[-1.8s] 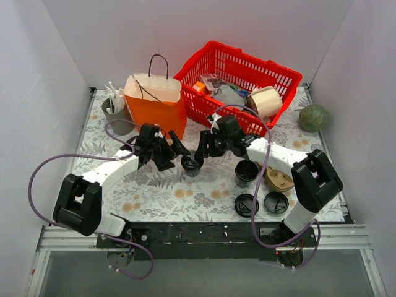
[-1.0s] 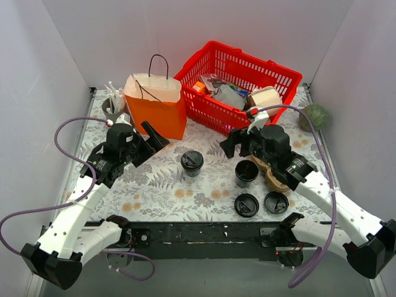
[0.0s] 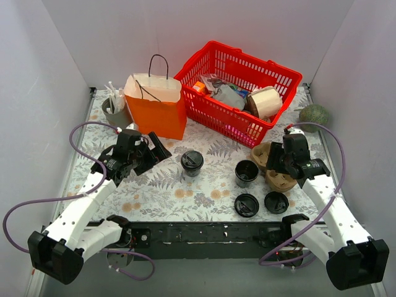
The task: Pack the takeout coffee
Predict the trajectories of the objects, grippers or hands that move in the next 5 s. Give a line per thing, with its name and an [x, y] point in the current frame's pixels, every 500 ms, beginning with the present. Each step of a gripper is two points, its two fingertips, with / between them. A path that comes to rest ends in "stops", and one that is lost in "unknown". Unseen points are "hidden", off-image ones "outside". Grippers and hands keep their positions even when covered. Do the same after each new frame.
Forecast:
orange paper bag: [156, 106] [156, 106] [156, 106] [156, 106] [156, 106] [156, 106] [156, 106] [156, 106] [156, 106] [160, 108] [166, 111]
brown cardboard cup carrier: [273, 167] [273, 167] [274, 166] [275, 166] [283, 150] [274, 145] [223, 141] [211, 136] [212, 130] [218, 130] [223, 129]
robot's left gripper: [152, 165]/[170, 154] [153, 165]/[171, 154] [153, 166]/[171, 155] [154, 166]/[172, 155] [154, 166]/[172, 155] [147, 163]/[166, 152] [144, 164]/[163, 152] [140, 166]/[159, 154] [148, 121]/[165, 104] [153, 103]/[160, 96] [147, 102]/[148, 102]
robot's right gripper: [268, 164]/[282, 166] [267, 171]/[274, 172] [270, 171]/[270, 171] [274, 166]/[274, 166] [284, 146]/[284, 146] [265, 140]/[265, 140] [233, 146]/[233, 146] [213, 140]/[213, 140] [216, 136]/[216, 136] [223, 136]/[223, 136] [229, 138]/[229, 138]

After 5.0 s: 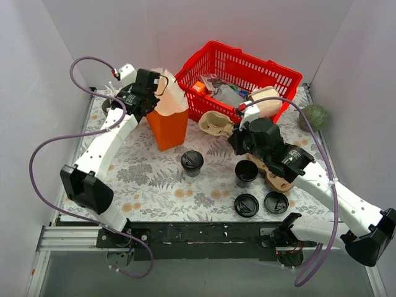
orange paper bag: [166, 111] [152, 138] [157, 153] [165, 154] [172, 151] [174, 153] [174, 154] [175, 153] stops
black lidded coffee cup: [192, 163] [192, 163] [198, 164] [201, 163] [204, 161] [204, 161] [205, 161] hidden hidden hidden hidden
brown cardboard cup carrier: [223, 129] [220, 129] [219, 130] [219, 120] [210, 111] [180, 118] [165, 124] [168, 128] [174, 126] [171, 125] [168, 123]
robot's left gripper: [146, 103]/[147, 102] [134, 133]/[134, 132] [135, 153]/[136, 152] [149, 153]/[150, 153] [157, 153]/[162, 147] [135, 153]/[152, 136] [123, 155]/[141, 137] [136, 148]/[144, 140] [142, 147]/[143, 146] stops
robot's right gripper: [229, 138]/[229, 138] [227, 139]/[227, 139] [227, 140]/[227, 140] [234, 130]/[234, 130] [213, 114]/[213, 114] [173, 121]/[173, 121] [172, 136]/[172, 136] [171, 142]/[171, 142] [177, 137]/[177, 137] [168, 138]/[168, 138] [166, 130]/[166, 130]

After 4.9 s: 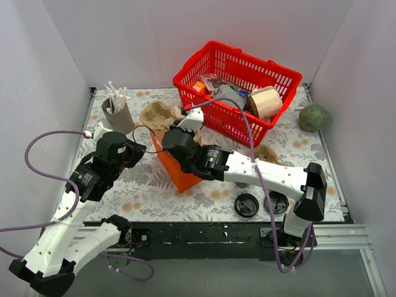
brown cardboard cup carrier: [168, 123] [169, 123] [170, 129] [176, 134] [178, 144] [180, 152] [179, 152] [183, 156] hidden [176, 153] [175, 154]
robot's left gripper: [144, 147]/[145, 146] [144, 147]/[145, 146] [142, 147]/[143, 146] [142, 147]/[143, 147] [143, 146]/[144, 145] [144, 146]/[145, 145] [145, 145]/[146, 145] [149, 143]/[149, 142] [150, 141]/[150, 140] [145, 141]/[146, 140] [139, 144]/[140, 143]
robot's right gripper: [167, 133]/[167, 133] [164, 126]/[164, 126] [172, 139]/[172, 139] [177, 144]/[177, 144] [174, 148]/[175, 148] [167, 139]/[180, 138] [174, 142]/[179, 140] [178, 159]/[181, 156] [182, 170]/[185, 168] [164, 150]/[172, 144] [186, 143]/[198, 121]

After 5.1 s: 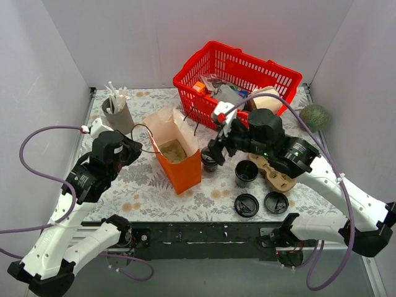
orange paper bag: [175, 150] [175, 150] [174, 148] [172, 146] [171, 145] [168, 144] [168, 144] [167, 144] [177, 143] [185, 144] [186, 144]
black lidded coffee cup: [210, 159] [210, 159] hidden [210, 159] [209, 158] [209, 158] [209, 158] [208, 157] hidden hidden [237, 141]
brown cardboard cup carrier: [174, 154] [174, 154] [173, 152] [172, 150] [171, 150] [170, 149] [169, 149] [168, 149] [177, 147] [185, 149] [186, 150]
robot's left gripper: [139, 144]/[140, 143] [134, 150]/[153, 136] [131, 152]/[150, 138] [132, 151]/[152, 136] [131, 151]/[150, 136] [132, 151]/[149, 137] [131, 150]/[145, 137] [131, 150]/[145, 138] [131, 150]/[145, 138] [137, 149]/[149, 138] [136, 148]/[152, 135]
robot's right gripper: [202, 150]/[214, 129] [210, 169]/[217, 152] [206, 166]/[212, 156] [206, 164]/[210, 155] [203, 163]/[206, 156] [205, 161]/[208, 155] [205, 162]/[208, 157] [208, 160]/[208, 160] [213, 159]/[213, 159] [214, 163]/[214, 163] [231, 149]/[231, 149]

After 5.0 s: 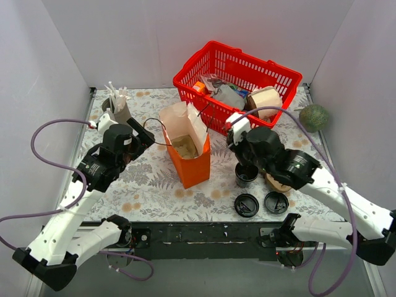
orange paper bag: [186, 144] [186, 144] [187, 144] [188, 144] [191, 147] [194, 153] [193, 154] [192, 154] [196, 154] [202, 154] [207, 155]
black lidded coffee cup: [237, 141] [207, 107] [190, 126] [192, 145] [194, 153] [196, 160] [194, 161] [194, 161] [194, 161] hidden [208, 166]
brown cardboard cup carrier: [186, 150] [186, 150] [186, 150] hidden hidden hidden hidden hidden hidden hidden [209, 160]
robot's left gripper: [135, 148]/[152, 134] [133, 142]/[152, 127] [141, 136]/[159, 122] [151, 134]/[160, 127] [152, 134]/[159, 129] [152, 134]/[158, 129] [152, 135]/[158, 131] [152, 136]/[159, 131] [153, 136]/[159, 131] [154, 136]/[159, 132] [157, 136]/[162, 132]
robot's right gripper: [232, 146]/[232, 146] [223, 112]/[223, 112] [186, 138]/[186, 138] [187, 150]/[187, 150] [189, 163]/[189, 163] [191, 171]/[191, 171] [189, 173]/[189, 173] [189, 173]/[189, 173] [191, 173]/[193, 169] [191, 162]/[196, 154] [188, 144]/[198, 134]

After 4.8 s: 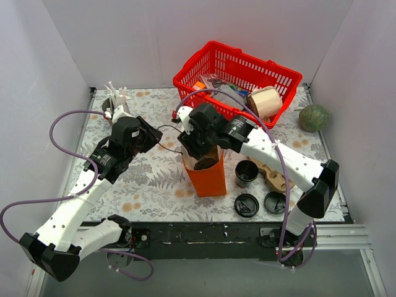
orange paper bag: [204, 155] [212, 154] stops
white wrapped straw: [111, 105] [111, 105] hidden hidden [111, 105] [113, 106] [113, 107] [106, 106] [72, 70] [139, 70] [189, 98]
robot's left gripper: [156, 136]/[160, 132] [163, 134]/[170, 129] [163, 125]/[181, 115] [115, 113]/[133, 95] [91, 125]/[104, 106] [102, 121]/[109, 110] [106, 114]/[107, 112] [96, 99]/[97, 98] [66, 70]/[67, 69] [120, 57]/[120, 56] [182, 88]/[182, 88]
robot's right gripper: [189, 154]/[196, 145] [198, 129]/[213, 116] [219, 130]/[238, 117] [255, 125]/[282, 121] [274, 133]/[300, 134] [272, 134]/[297, 135] [271, 133]/[296, 134] stops

